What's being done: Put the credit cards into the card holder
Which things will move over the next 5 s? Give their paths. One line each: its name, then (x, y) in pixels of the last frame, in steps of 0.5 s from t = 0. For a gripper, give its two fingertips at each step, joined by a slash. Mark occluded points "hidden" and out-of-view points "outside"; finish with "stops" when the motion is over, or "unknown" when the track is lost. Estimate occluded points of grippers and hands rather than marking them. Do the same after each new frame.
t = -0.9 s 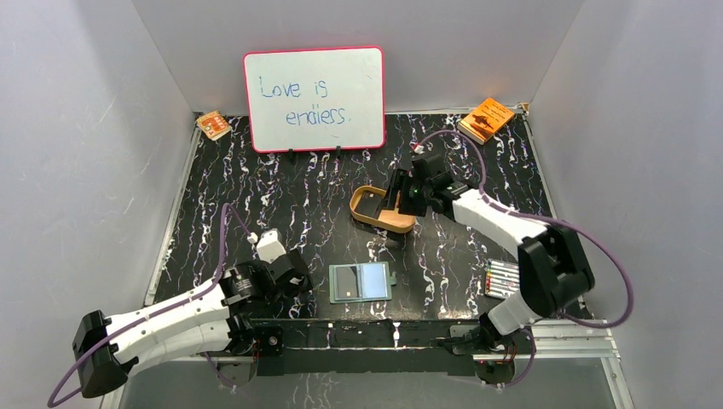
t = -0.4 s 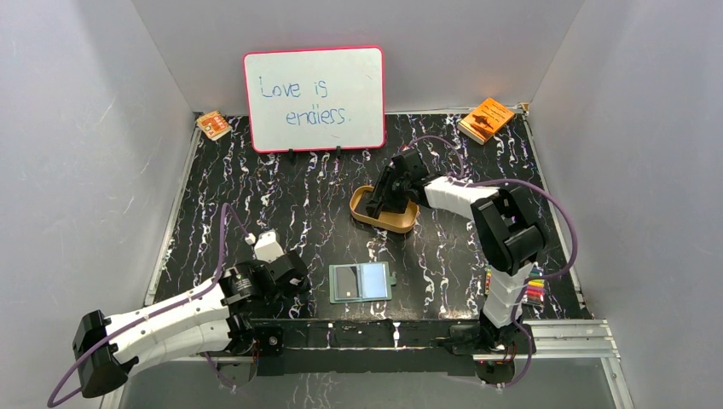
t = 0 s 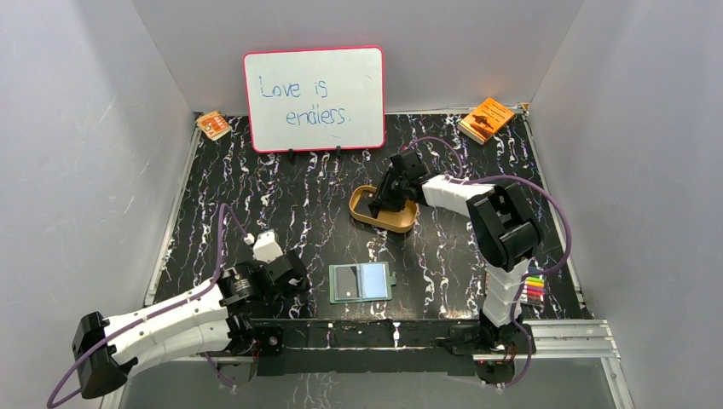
black credit card: (372, 207) (372, 207) (372, 207) (373, 208) (377, 207) (384, 202) (388, 221) (392, 248) (396, 271) (400, 286) (402, 295)
robot's left gripper: (287, 288)/(307, 281) (287, 288)/(307, 281) (287, 288)/(308, 281) (288, 288)/(308, 281) (289, 287)/(309, 280) (294, 276)/(314, 269) (295, 273)/(315, 266) (311, 270)/(333, 265) (345, 271)/(367, 270) (362, 270)/(380, 271) (363, 270)/(370, 271)
robot's right gripper: (370, 202)/(379, 207) (373, 203)/(378, 205) (378, 205)/(383, 208) (384, 204)/(385, 206) (390, 201)/(390, 201) (396, 195)/(396, 195) (393, 200)/(393, 200) (395, 227)/(395, 227) (402, 281)/(402, 281) (406, 285)/(406, 285) (407, 289)/(407, 289)

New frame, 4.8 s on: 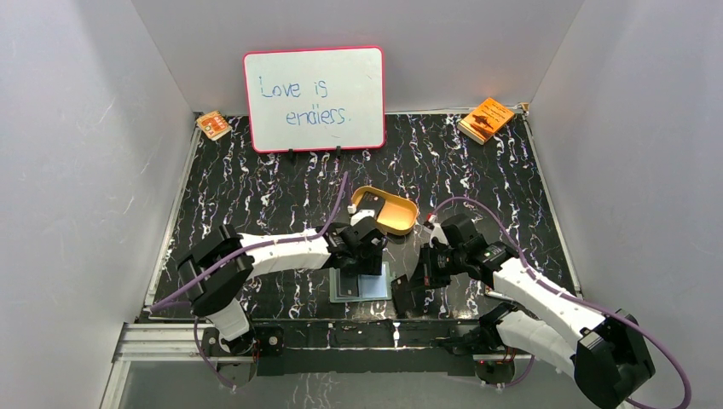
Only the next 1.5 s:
robot's left gripper: (363, 270)/(379, 271) (363, 271)/(367, 271) stops

